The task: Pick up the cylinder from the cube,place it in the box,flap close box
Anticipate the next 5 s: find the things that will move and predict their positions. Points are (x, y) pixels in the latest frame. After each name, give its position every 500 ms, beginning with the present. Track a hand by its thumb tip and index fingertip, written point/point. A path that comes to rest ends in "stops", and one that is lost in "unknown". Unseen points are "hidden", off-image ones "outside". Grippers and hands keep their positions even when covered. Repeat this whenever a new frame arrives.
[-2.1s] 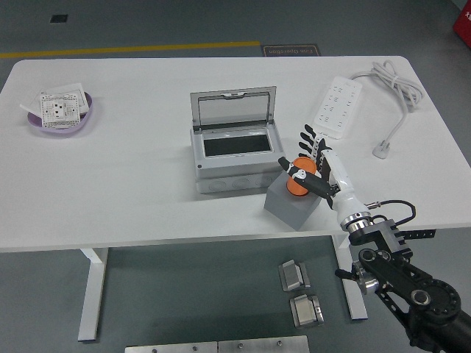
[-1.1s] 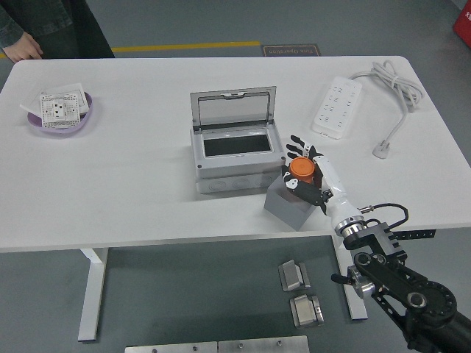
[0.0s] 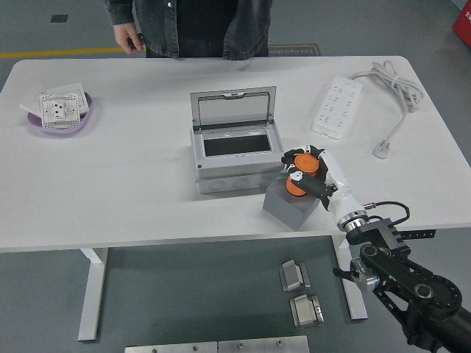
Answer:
orange cylinder: (302, 174) (297, 157) (271, 130) (240, 116) (235, 118) (246, 123) (243, 133) (238, 144) (243, 144) (256, 143) (238, 147)
white and black robot hand: (288, 168)/(283, 154) (283, 150)/(279, 138) (251, 128)/(245, 118) (217, 123)/(208, 110) (214, 130)/(206, 112) (227, 135)/(219, 120) (224, 144)/(216, 121) (220, 152)/(214, 115) (233, 146)/(228, 106) (262, 135)/(262, 94) (276, 124)/(279, 83)
human hand on the left: (141, 46)/(139, 51) (216, 70)/(214, 85) (226, 90)/(228, 108) (224, 89)/(226, 108) (224, 88)/(224, 109) (224, 88)/(224, 109) (225, 89)/(225, 109) (223, 89)/(223, 108) (212, 99)/(212, 114) (213, 130)/(212, 146) (219, 139)/(208, 153)
human hand on the right: outside (241, 81)/(247, 94) (242, 91)/(249, 114) stops

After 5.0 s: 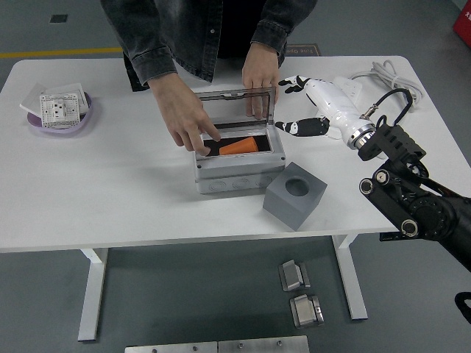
orange cylinder: (238, 147) (229, 146) (227, 146) (227, 146) (227, 146) (227, 146) (227, 146) (227, 146) hidden hidden hidden
tinted transparent box lid: (233, 108) (233, 108) (233, 108) (233, 108) (233, 110) (233, 117) (234, 123) (235, 133) (236, 139) stops
white and black robot hand: (276, 124)/(279, 83) (269, 109)/(272, 67) (235, 92)/(240, 52) (221, 99)/(234, 66) (220, 121)/(228, 90) (222, 140)/(225, 106) (228, 155)/(229, 116) (229, 155)/(231, 114) (203, 157)/(204, 113) (226, 142)/(227, 103) (294, 112)/(296, 85)
human hand on the left: (219, 139)/(208, 153) (184, 96)/(188, 104) (217, 93)/(219, 114) (218, 93)/(221, 114) (218, 92)/(220, 111) (220, 89)/(219, 109) (218, 78)/(207, 94) (129, 34)/(122, 41) outside outside outside
human hand on the right: (244, 88)/(249, 115) (244, 88)/(249, 115) (245, 90)/(250, 115) (246, 89)/(250, 115) (244, 88)/(249, 113) (244, 87)/(248, 110) (242, 91)/(240, 110) (230, 94)/(236, 111) outside outside outside

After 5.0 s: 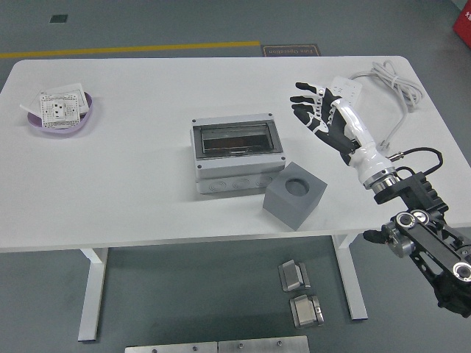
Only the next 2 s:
white and black robot hand: (294, 112)/(296, 85) (352, 126)/(341, 90) (375, 122)/(358, 91) (387, 116)/(366, 88) (392, 115)/(374, 86)

